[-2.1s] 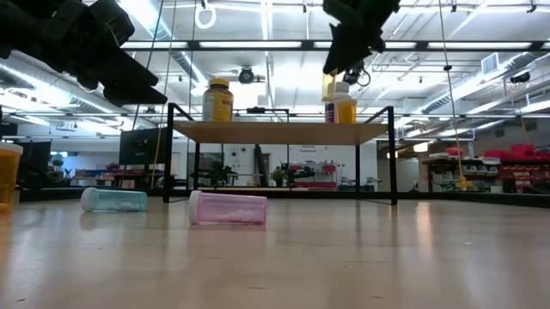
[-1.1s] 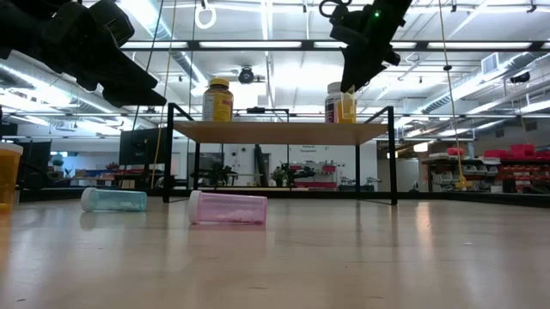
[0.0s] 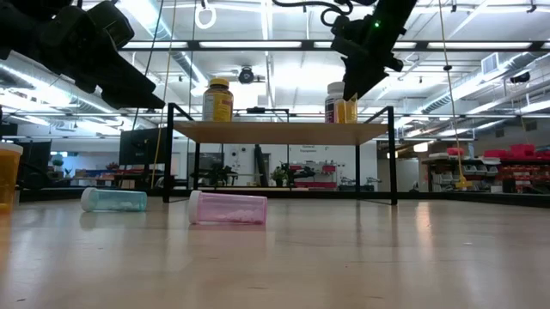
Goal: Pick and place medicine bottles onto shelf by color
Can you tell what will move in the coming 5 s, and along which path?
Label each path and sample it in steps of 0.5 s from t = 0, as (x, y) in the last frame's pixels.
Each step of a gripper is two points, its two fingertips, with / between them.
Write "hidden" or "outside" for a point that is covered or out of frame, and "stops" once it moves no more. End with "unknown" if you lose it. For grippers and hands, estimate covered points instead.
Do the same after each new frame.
robot's right gripper: (345, 101)/(352, 101) (345, 101)/(353, 102) (343, 101)/(353, 102) (343, 82)/(353, 85) (325, 47)/(335, 60) (298, 58)/(305, 72) (264, 74)/(267, 94) (231, 137)/(236, 149) (211, 126)/(217, 139) (212, 92)/(216, 109) (259, 121)/(260, 129)

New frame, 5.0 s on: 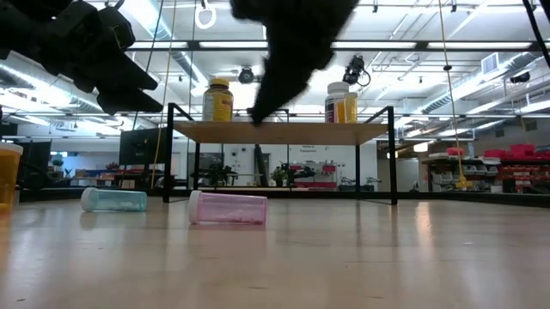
orange pill bottle: hidden hidden hidden hidden hidden hidden hidden hidden hidden (538, 187) (497, 186)
robot's left gripper: (162, 108)/(157, 87) (159, 114)/(153, 95) (154, 118)/(146, 98) (150, 115)/(138, 95) (152, 115)/(140, 96) (155, 113)/(145, 98) stops
robot's right gripper: (259, 121)/(260, 129) (423, 157)/(413, 145) (478, 141)/(477, 127) (526, 149)/(546, 135) (530, 155)/outside outside outside outside outside (513, 191)/outside (461, 196)/(498, 189)

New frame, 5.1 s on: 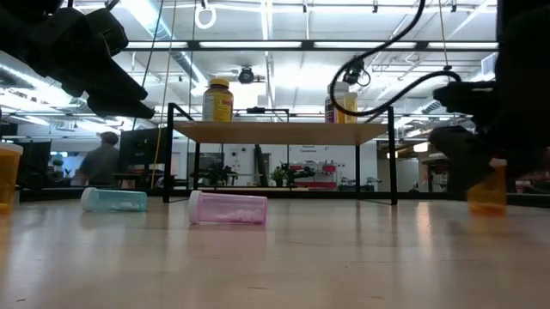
orange pill bottle: (486, 186) (427, 185) (392, 185) (392, 185) (392, 185) (392, 185) (386, 181) (362, 159) (338, 136) (313, 105) (300, 83)
robot's right gripper: (448, 197)/(483, 191) (362, 186)/(388, 187) (308, 147)/(328, 155) (361, 122)/(379, 136) (376, 154)/(392, 161) (373, 164)/(389, 169) (376, 167)/(388, 172) (363, 160)/(375, 165) (332, 138)/(344, 147) (291, 83)/(303, 93) (289, 65)/(302, 70)

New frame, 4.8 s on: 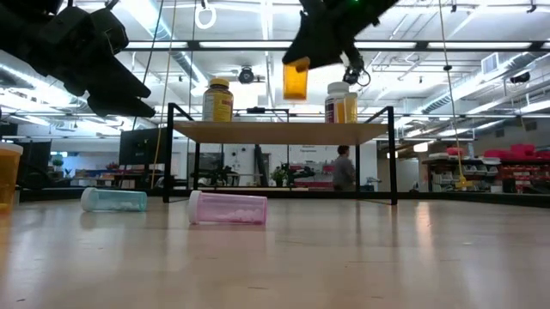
orange pill bottle: (296, 79) (308, 90) (309, 94) (301, 104) (299, 110) stops
robot's left gripper: (155, 113)/(150, 94) (161, 102)/(155, 83) (159, 102)/(152, 81) (159, 102)/(152, 81) (159, 102)/(151, 81) (158, 102)/(151, 81) (158, 102)/(151, 80) (158, 103)/(151, 79) (150, 107)/(140, 85) (128, 120)/(112, 87) (116, 130)/(96, 102)
robot's right gripper: (283, 63)/(296, 71) (297, 79)/(310, 85) (298, 83)/(311, 89) (287, 93)/(300, 98) (287, 101)/(301, 106) (290, 104)/(304, 108) (287, 102)/(304, 108) (282, 84)/(300, 90) (268, 54)/(283, 70) (224, 42)/(241, 68) (187, 79)/(210, 103)

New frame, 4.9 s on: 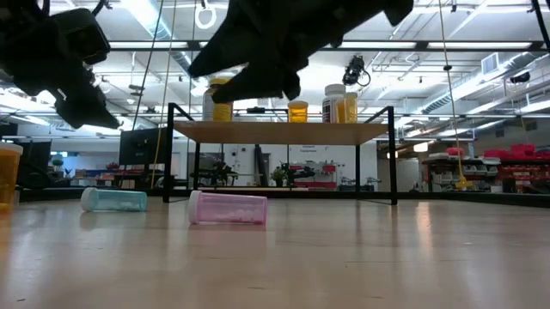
orange pill bottle: (2, 178) (2, 178) (2, 178) (2, 178) (2, 178) (2, 178) (3, 178) (6, 178) (41, 179) (64, 180) (68, 181)
white bottle cap: (3, 148) (3, 148) (3, 148) (3, 148) (3, 148) (3, 148) (4, 148) (8, 148) (43, 152) (66, 155) (70, 157)
robot's left gripper: (119, 126)/(97, 96) (124, 97)/(113, 67) (83, 88)/(68, 54) (47, 18)/outside outside outside outside outside (11, 155)/(24, 161) (19, 164)/(44, 176) (56, 156)/(80, 161)
robot's right gripper: (191, 77)/(213, 101) (160, 95)/(189, 121) (171, 107)/(202, 127) (180, 128)/(207, 136) (190, 140)/(216, 146) (156, 72)/(190, 101) (151, 63)/(186, 93) (158, 90)/(188, 110) (161, 96)/(190, 115) (163, 100)/(192, 118) (165, 105)/(194, 122)

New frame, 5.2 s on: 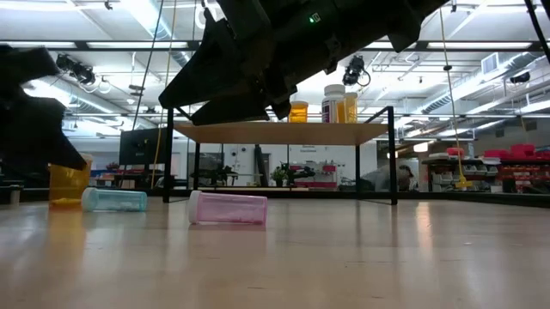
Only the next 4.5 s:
orange pill bottle: (70, 181) (70, 181) (72, 181) (76, 159) (105, 132) (139, 104) (173, 75) (187, 80) (197, 92) (206, 105)
white bottle cap: (71, 157) hidden hidden (174, 195) (179, 197) (185, 199) (191, 202) stops
robot's left gripper: (61, 159)/(86, 165) (78, 166)/(103, 168) (83, 169)/(100, 170) (88, 149)/(104, 151) (94, 129)/(109, 130) (139, 81)/(155, 82) (176, 61)/(192, 64) (196, 65)/(211, 71) (205, 84)/(221, 88) (202, 100)/(217, 103)
robot's right gripper: (164, 103)/(194, 121) (170, 114)/(198, 128) (180, 96)/(207, 113) (186, 102)/(213, 119) (195, 104)/(219, 120) (221, 52)/(245, 77) (237, 27)/(262, 62) (249, 7)/(272, 50) (257, 15)/(278, 55) (260, 14)/(279, 54)

